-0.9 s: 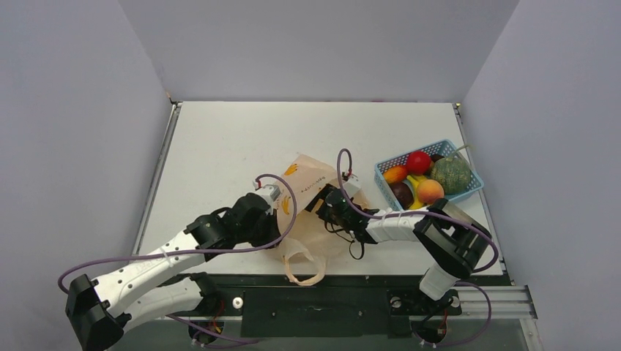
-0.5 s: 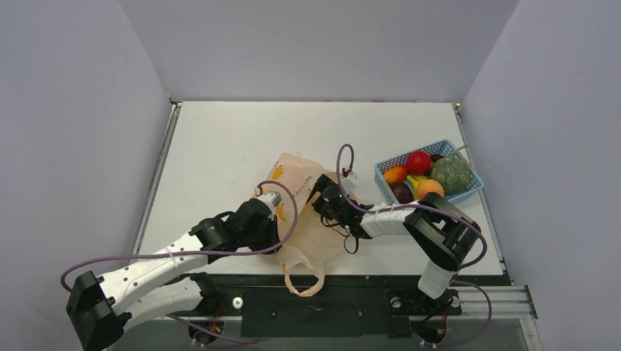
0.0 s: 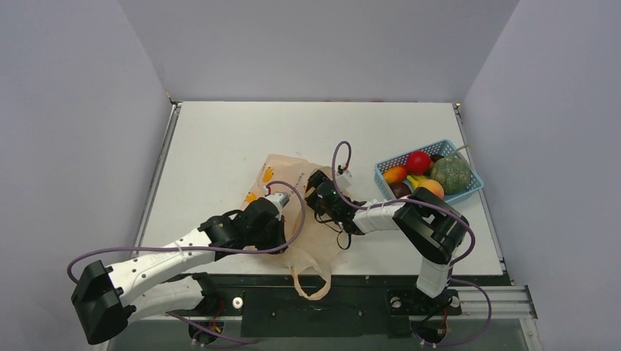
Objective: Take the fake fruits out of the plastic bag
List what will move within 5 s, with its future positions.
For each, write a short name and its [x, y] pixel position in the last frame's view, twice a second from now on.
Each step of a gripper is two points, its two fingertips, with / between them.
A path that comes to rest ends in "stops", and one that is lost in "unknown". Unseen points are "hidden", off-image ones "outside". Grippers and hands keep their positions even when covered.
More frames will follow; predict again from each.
peach plastic bag with banana prints: [296, 214] [292, 215] [292, 215] [295, 214] [306, 213] [319, 209] [317, 206] [308, 202] stops
yellow fake mango: hidden hidden hidden hidden hidden [329, 202] [321, 195] [362, 182] [404, 174] [409, 179] hidden
robot's left gripper: [287, 248]/[287, 248] [269, 195]/[285, 197] [256, 180]/[265, 176] [268, 189]/[275, 186] [279, 190]/[284, 188] [270, 182]/[277, 180] [265, 174]/[274, 172] [264, 175]/[272, 173] [263, 173]/[272, 171] [264, 172]/[273, 170] [262, 165]/[272, 163]
robot's right gripper: [295, 186]/[306, 197] [294, 187]/[305, 196] [290, 188]/[300, 198] [286, 187]/[295, 198] [291, 189]/[296, 194] [316, 181]/[325, 183] [314, 179]/[325, 178] [339, 185]/[350, 184] [405, 159]/[416, 163] [408, 163]/[425, 167] [393, 157]/[415, 161]

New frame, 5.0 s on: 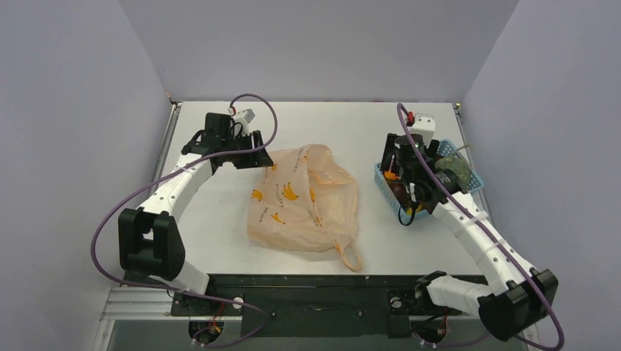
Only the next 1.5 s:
robot's left gripper: [262, 164]/[272, 163] [253, 147]/[266, 149] [186, 137]/[212, 145] [170, 145]/[196, 148]
robot's right gripper: [391, 157]/[413, 161] [415, 166]/[439, 171] [476, 174]/[503, 185] [492, 178]/[520, 193]

